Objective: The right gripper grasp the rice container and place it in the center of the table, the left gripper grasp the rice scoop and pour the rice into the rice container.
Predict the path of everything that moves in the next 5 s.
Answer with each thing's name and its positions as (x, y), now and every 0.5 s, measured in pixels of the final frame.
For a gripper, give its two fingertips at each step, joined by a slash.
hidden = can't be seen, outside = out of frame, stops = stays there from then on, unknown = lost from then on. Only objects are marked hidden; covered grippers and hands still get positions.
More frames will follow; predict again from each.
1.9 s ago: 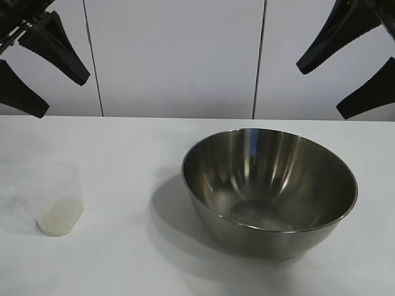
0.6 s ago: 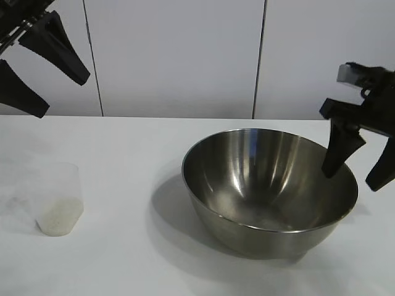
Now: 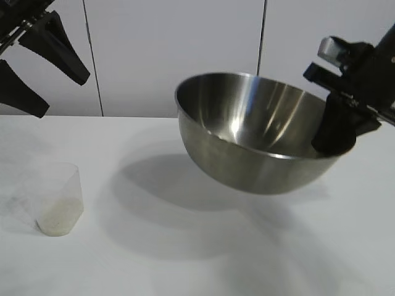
stainless steel bowl: (263, 133) (169, 154) (161, 189) stops
left gripper: (86, 80)/(45, 113) (86, 80)/(45, 113) (86, 80)/(45, 113) (86, 80)/(45, 113) (86, 80)/(45, 113) (86, 80)/(45, 113) (86, 80)/(45, 113) (86, 80)/(45, 113) (86, 80)/(45, 113) (86, 79)/(46, 111) (66, 70)/(27, 89)
right gripper: (317, 147)/(330, 152) (241, 165)/(252, 167) (230, 186)/(241, 185) (226, 111)/(262, 113) (334, 43)/(365, 44) outside outside outside outside outside outside

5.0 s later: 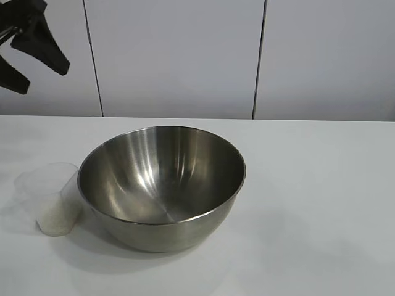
left gripper: (66, 70)/(27, 89) (31, 32)/(5, 46) (16, 11)/(0, 23) (12, 63)/(0, 71) outside outside outside outside outside outside outside

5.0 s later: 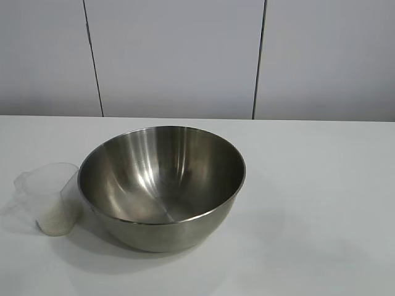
clear plastic rice scoop: (52, 198) (52, 198) (52, 198) (54, 197) (47, 186) (51, 145) (86, 118) (94, 109) (96, 99) (95, 103) (107, 101)
left gripper: outside (6, 232)/(0, 206) (24, 206)/(4, 189) (32, 193)/(8, 181) (28, 174)/(20, 169) (31, 129)/(24, 123) (69, 95)/(63, 90) (84, 83)/(79, 78) (93, 71)/(88, 67) (100, 75)/(95, 71) (111, 74)/(106, 71)

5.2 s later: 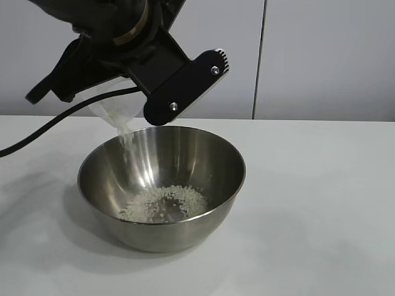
clear plastic rice scoop: (112, 101) (118, 98) (131, 94) (93, 14) (11, 4) hidden hidden (22, 195) (25, 197) (28, 199) (28, 199)
left gripper: (116, 74)/(111, 70) (126, 78)/(120, 76) (145, 85)/(138, 87) (130, 1)/(125, 1) outside outside outside outside outside (3, 210)/(0, 188) outside

